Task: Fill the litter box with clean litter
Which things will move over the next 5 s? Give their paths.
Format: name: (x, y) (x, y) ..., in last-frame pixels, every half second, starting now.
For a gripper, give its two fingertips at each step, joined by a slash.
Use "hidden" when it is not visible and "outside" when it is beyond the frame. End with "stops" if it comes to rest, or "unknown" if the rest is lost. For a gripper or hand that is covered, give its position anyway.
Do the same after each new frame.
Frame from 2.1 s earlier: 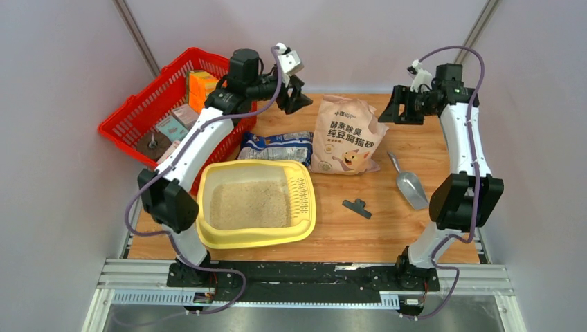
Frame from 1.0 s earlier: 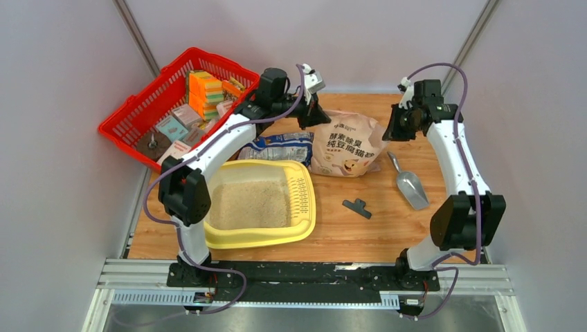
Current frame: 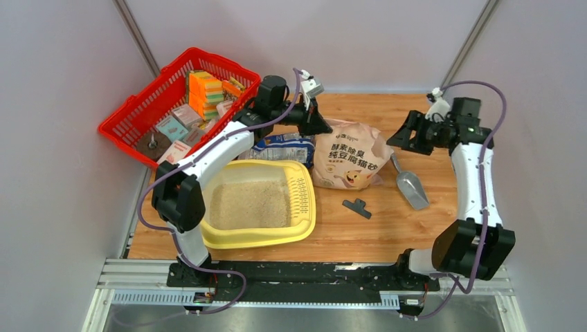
robot's left gripper: (332, 130)/(332, 130) (327, 132)/(327, 132) (329, 134)/(329, 134) (322, 133)/(322, 133) (319, 133)/(319, 133) (318, 134)/(318, 134) (317, 135)/(317, 135) (300, 100)/(305, 107) (312, 101)/(316, 104) (341, 126)/(342, 128) (349, 137)/(350, 138)
robot's right gripper: (388, 142)/(401, 147) (380, 181)/(389, 167) (369, 179)/(375, 163) (363, 168)/(369, 154) (359, 165)/(366, 151) (366, 167)/(375, 151) (359, 167)/(366, 153) (355, 159)/(360, 151) (355, 153)/(357, 150) stops

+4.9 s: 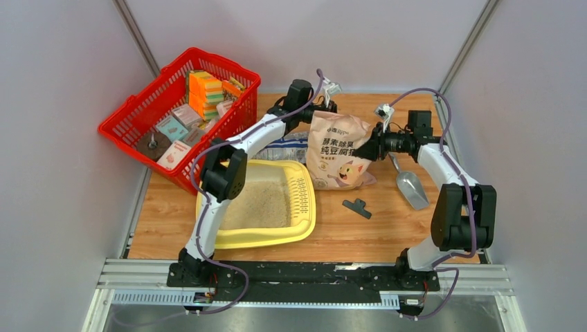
robot's left gripper: (349, 135)/(350, 137) (350, 139)/(351, 140) (350, 139)/(350, 140) (350, 136)/(351, 137) (348, 136)/(349, 137) (337, 128)/(341, 132) (303, 102)/(310, 110) (302, 138)/(306, 150) (317, 128)/(322, 138) (323, 133)/(325, 136) (323, 133)/(323, 133)
robot's right gripper: (353, 153)/(355, 150) (353, 158)/(357, 150) (356, 158)/(363, 148) (354, 150)/(361, 138) (349, 156)/(355, 145) (374, 126)/(388, 119) (382, 148)/(401, 143) (376, 159)/(387, 149) (358, 151)/(368, 142) (348, 149)/(356, 142) (351, 147)/(356, 144)

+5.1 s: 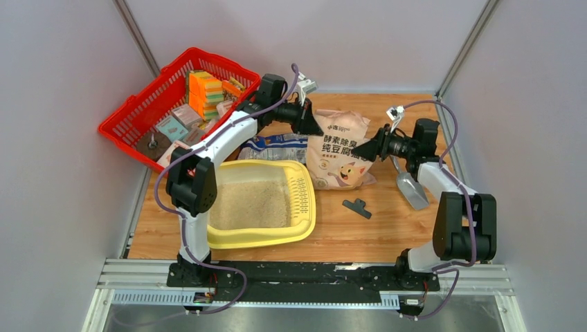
pink cat litter bag: (339, 150) (339, 150) (339, 150) (340, 151) (341, 155) (342, 157) (343, 156) (343, 156) (344, 160) stops
robot's left gripper: (323, 133)/(323, 133) (322, 133)/(325, 136) (326, 138)/(327, 139) (326, 143)/(326, 143) (325, 152)/(325, 152) (320, 152)/(321, 151) (307, 150)/(311, 148) (317, 125)/(316, 143) (344, 149)/(336, 170) (338, 151)/(331, 171) (332, 159)/(330, 170)
robot's right gripper: (351, 150)/(356, 146) (354, 146)/(356, 146) (354, 146)/(355, 146) (357, 147)/(357, 147) (359, 153)/(359, 153) (364, 147)/(364, 147) (366, 148)/(366, 148) stops

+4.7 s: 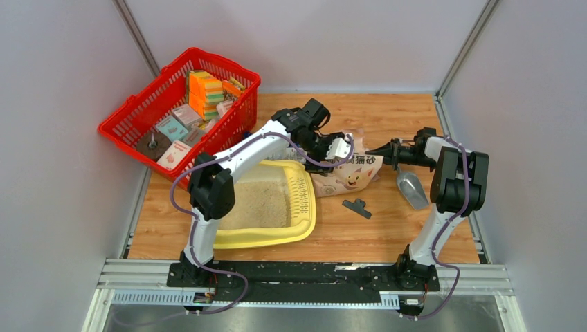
robot's left gripper: (334, 158)/(327, 176) (330, 159)/(330, 167) (330, 159)/(331, 164) (331, 159)/(332, 164) (330, 157)/(331, 160) (330, 157)/(331, 160) (330, 158)/(330, 158) (328, 157)/(328, 157) (328, 147)/(330, 154) (341, 152)/(343, 160) (334, 156)/(334, 156)
robot's right gripper: (366, 153)/(366, 153) (372, 147)/(371, 152) (376, 140)/(382, 127) (356, 169)/(354, 143) (352, 173)/(348, 149) (353, 170)/(352, 149) (354, 170)/(355, 155) (360, 162)/(361, 159) stops

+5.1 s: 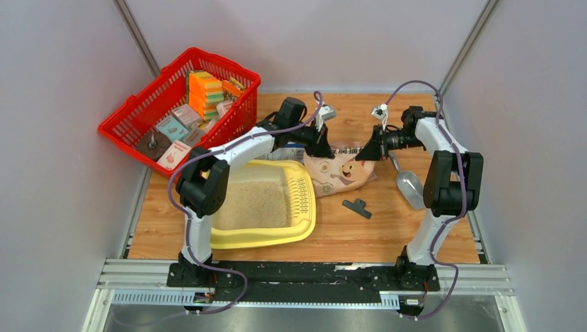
robot's left gripper: (333, 156)/(333, 156) (349, 141)/(351, 146) (353, 156)/(353, 159) (350, 155)/(352, 160) (352, 133)/(356, 145) (349, 153)/(350, 163) (346, 158)/(346, 158) (344, 156)/(344, 156) stops
robot's right gripper: (357, 158)/(357, 158) (357, 159)/(357, 159) (357, 158)/(357, 158) (357, 157)/(357, 157) (359, 161)/(359, 161) (359, 161)/(359, 161) (369, 148)/(371, 143) (370, 161)/(382, 143) (373, 201)/(378, 194) (371, 168)/(378, 159) (368, 209)/(374, 202)

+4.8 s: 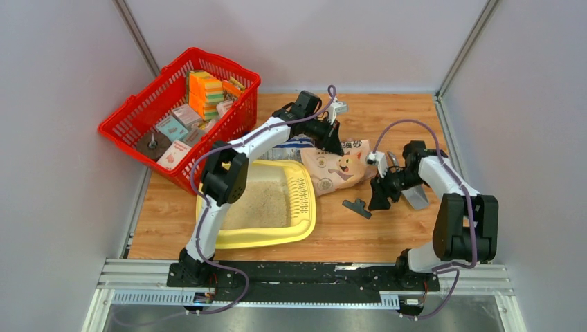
black bag clip: (358, 208) (358, 208) (357, 209) (368, 192) (375, 168) (372, 166) stops
robot's left gripper: (343, 154)/(343, 154) (342, 153)/(342, 153) (341, 152)/(341, 152) (342, 157)/(342, 157) (344, 162)/(344, 162) (352, 161)/(353, 166) (357, 161)/(357, 163) stops
robot's right gripper: (368, 208)/(373, 199) (363, 203)/(369, 198) (359, 204)/(360, 203) (376, 176)/(376, 176) (380, 169)/(380, 169) (375, 165)/(375, 165) (373, 165)/(373, 165) (379, 161)/(385, 154) (379, 166)/(383, 157) (374, 166)/(377, 158) (372, 166)/(373, 160)

